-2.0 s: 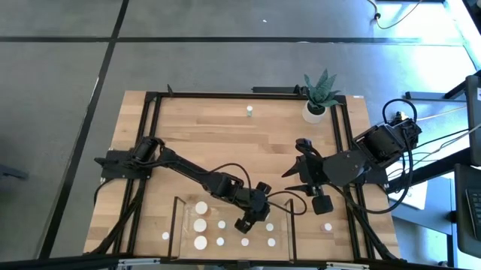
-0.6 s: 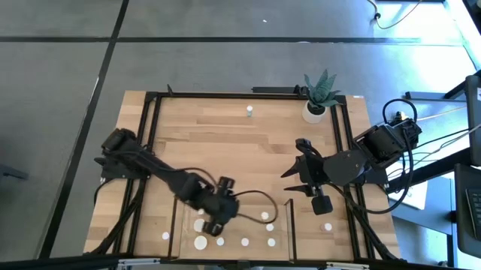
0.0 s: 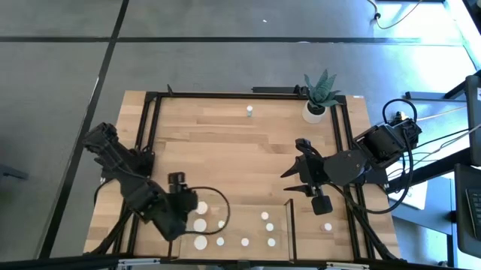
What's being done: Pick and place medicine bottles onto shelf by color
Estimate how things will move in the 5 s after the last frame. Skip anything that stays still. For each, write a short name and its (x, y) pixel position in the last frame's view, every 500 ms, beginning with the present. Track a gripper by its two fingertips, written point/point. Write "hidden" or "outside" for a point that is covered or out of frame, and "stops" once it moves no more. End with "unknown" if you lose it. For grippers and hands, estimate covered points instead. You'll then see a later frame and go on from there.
robot's left gripper: (192, 196)/(192, 209) (164, 205)/(166, 218) (154, 227)/(153, 240) (160, 227)/(159, 239) (166, 228)/(165, 241) (167, 228)/(166, 240) (166, 229)/(165, 241) (168, 229)/(167, 240) (169, 231)/(169, 243) stops

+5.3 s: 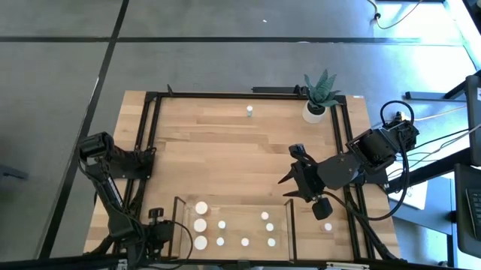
white-capped pink medicine bottle: hidden hidden (155, 205) (179, 185) (203, 165) (227, 155) hidden hidden hidden hidden hidden
robot's left gripper: (168, 234)/(168, 240) (164, 234)/(163, 239) (157, 205)/(158, 210) (169, 175)/(171, 179) (205, 156)/(206, 160) (228, 153)/(228, 158) (233, 163)/(233, 167) (235, 164)/(235, 169) (237, 166)/(237, 170) (237, 168)/(236, 172) (237, 173)/(236, 178)
robot's right gripper: (283, 195)/(279, 184) (283, 195)/(279, 184) (283, 195)/(279, 184) (283, 195)/(279, 184) (279, 186)/(277, 174) (272, 182)/(270, 170) (262, 145)/(265, 136) (261, 139)/(264, 130) (259, 145)/(262, 135) (259, 151)/(261, 141) (259, 151)/(261, 141)

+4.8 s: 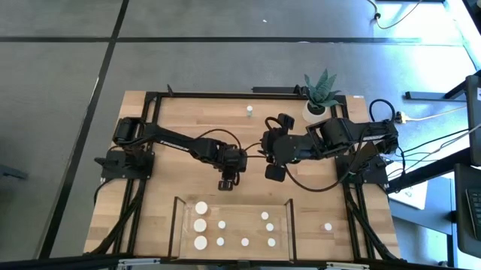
robot's left gripper: (237, 171)/(236, 176) (238, 179)/(237, 184) (233, 202)/(232, 207) (239, 212)/(237, 217) (241, 223)/(239, 228) (244, 222)/(243, 227) (245, 222)/(243, 227) (244, 225)/(242, 230) stops
robot's right gripper: (259, 151)/(261, 141) (258, 151)/(260, 141) (265, 180)/(262, 170) (271, 197)/(268, 186) (275, 206)/(271, 195) stops

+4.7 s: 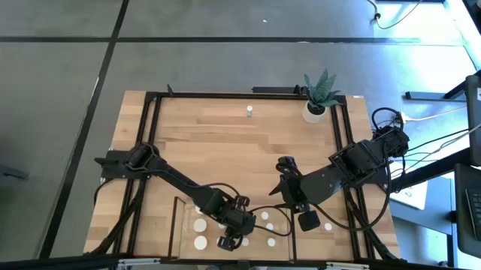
robot's left gripper: (244, 226)/(242, 233) (245, 224)/(242, 233) (247, 221)/(242, 235) (244, 210)/(239, 225) (224, 177)/(225, 193) (214, 149)/(218, 163) (218, 138)/(220, 151) (224, 123)/(224, 135) (234, 112)/(234, 124) (234, 112)/(235, 124) (228, 117)/(228, 129)
robot's right gripper: (274, 207)/(270, 196) (274, 207)/(270, 196) (274, 207)/(270, 196) (274, 207)/(270, 196) (274, 207)/(270, 196) (274, 207)/(270, 196) (274, 207)/(270, 196) (273, 205)/(269, 194) (269, 160)/(270, 150) (278, 124)/(283, 116) (273, 105)/(278, 99)

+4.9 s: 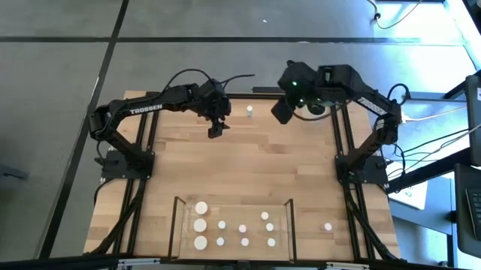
robot's left gripper: (229, 116)/(229, 128) (220, 116)/(221, 128) (205, 118)/(205, 131) stops
robot's right gripper: (277, 106)/(283, 100) (263, 104)/(268, 98) (255, 113)/(259, 107) (244, 118)/(248, 113) (247, 121)/(250, 115) (249, 119)/(253, 113) (245, 115)/(249, 109) (245, 118)/(248, 113) (245, 117)/(248, 111) (246, 126)/(247, 121) (244, 130)/(246, 121)

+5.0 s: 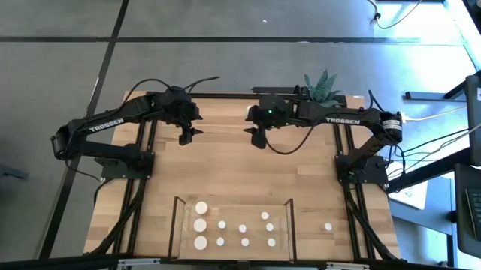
robot's right gripper: (244, 130)/(246, 121) (246, 133)/(251, 121) (250, 138)/(256, 128) (250, 128)/(258, 119) (248, 126)/(256, 117) (246, 119)/(255, 112) (246, 116)/(256, 109) stops

